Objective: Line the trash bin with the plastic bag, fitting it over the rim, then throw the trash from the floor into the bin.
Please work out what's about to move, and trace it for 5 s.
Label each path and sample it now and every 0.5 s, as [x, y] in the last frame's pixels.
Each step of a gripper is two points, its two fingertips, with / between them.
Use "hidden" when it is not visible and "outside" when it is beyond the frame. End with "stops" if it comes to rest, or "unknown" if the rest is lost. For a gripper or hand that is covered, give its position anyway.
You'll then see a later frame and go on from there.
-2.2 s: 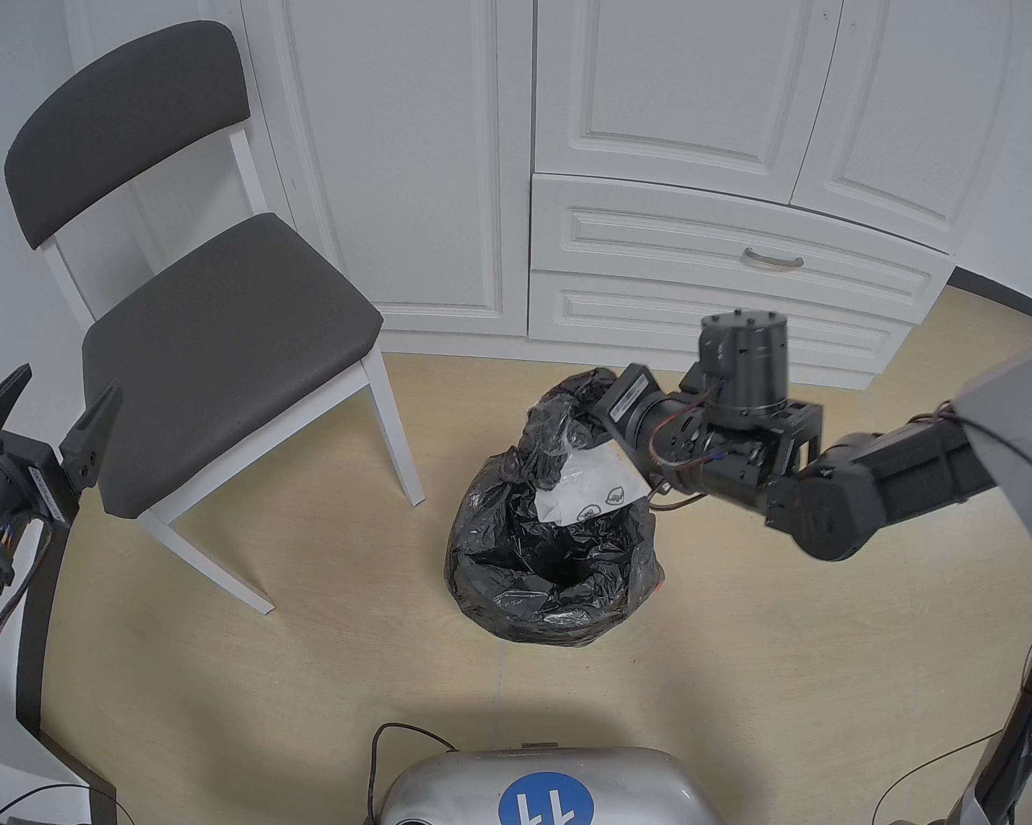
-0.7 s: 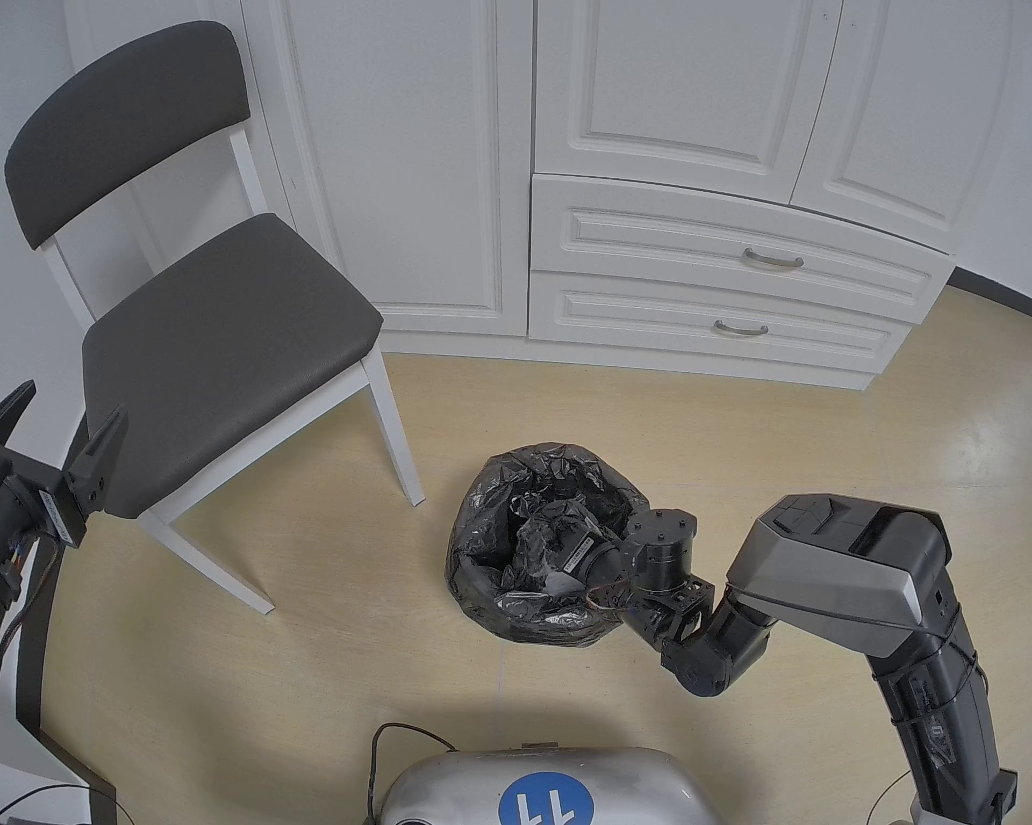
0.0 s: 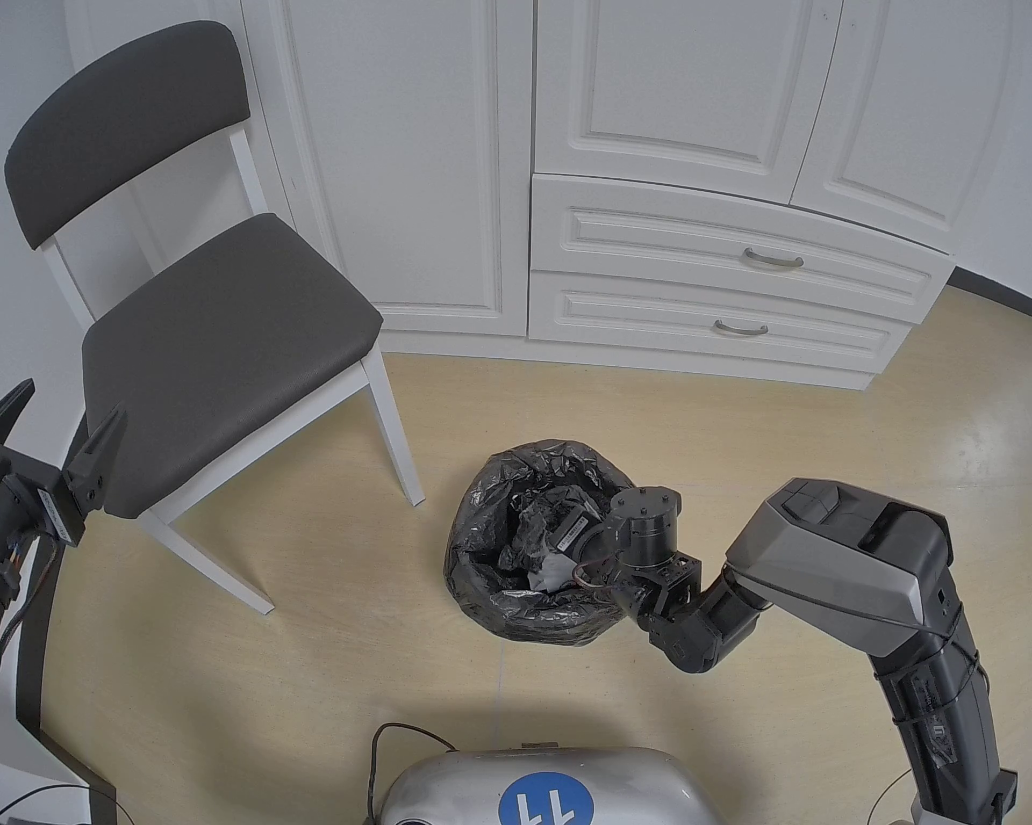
crumpled black plastic mailer with white label: [545, 540] [535, 526] [538, 518] [553, 528] [562, 534] [553, 529] [547, 536] stops
robot's left gripper: [30, 387]/[118, 408] [34, 389]/[122, 412] [43, 393]/[131, 417] [42, 392]/[131, 415] [41, 392]/[129, 415] [42, 393]/[130, 416] [45, 397]/[134, 422] [45, 396]/[134, 420] [43, 396]/[132, 420] [53, 413]/[142, 442] [80, 451]/[171, 491]
robot's right gripper: [563, 515]/[568, 518] [531, 499]/[535, 502] [531, 491]/[535, 494] [557, 491]/[562, 493] [570, 521]/[575, 523] [556, 492]/[561, 495] [552, 516]/[556, 519] [529, 507]/[574, 534] [527, 488]/[581, 522] [530, 505]/[597, 520] [573, 524]/[647, 503]

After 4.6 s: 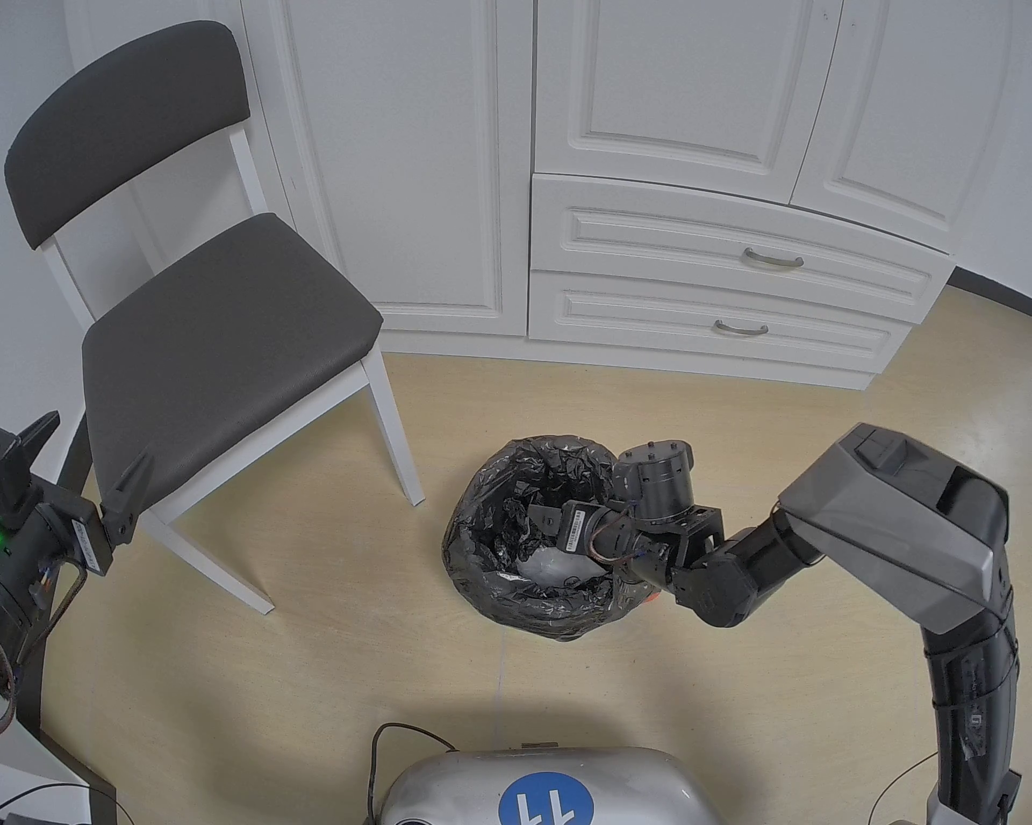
robot's left gripper: [56, 419]/[146, 450] [83, 454]/[173, 494] [115, 475]/[205, 517] [154, 432]/[244, 447] [197, 434]/[278, 428] [221, 438]/[301, 431] [220, 466]/[302, 464] [174, 491]/[256, 491] [143, 496]/[226, 497] [105, 461]/[189, 465] [76, 434]/[163, 444]
robot's right gripper: [535, 510]/[603, 521] [578, 517]/[652, 491] [676, 500]/[749, 450] [718, 435]/[797, 408] [698, 396]/[764, 407] [711, 400]/[773, 416] [760, 489]/[820, 509] [812, 538]/[874, 549] [810, 527]/[878, 511] [878, 472]/[941, 450] [920, 511]/[980, 488]

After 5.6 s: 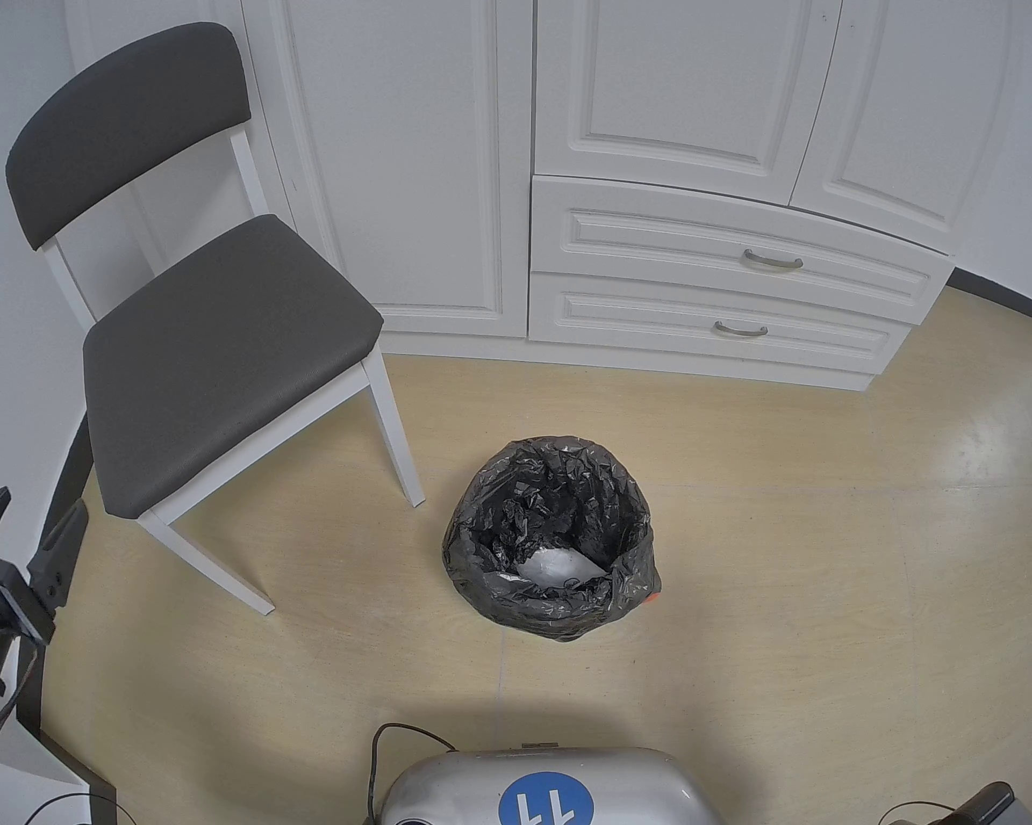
robot's left gripper: [5, 495]/[77, 505] outside/[15, 591] outside outside outside/[38, 668] [25, 679]/[97, 711] [53, 696]/[130, 739] stops
robot's right gripper: outside outside outside outside outside outside [1020, 645]/outside [969, 693]/[1026, 650] [973, 689]/[1031, 649] [971, 692]/[1021, 656] [962, 702]/[1014, 659]

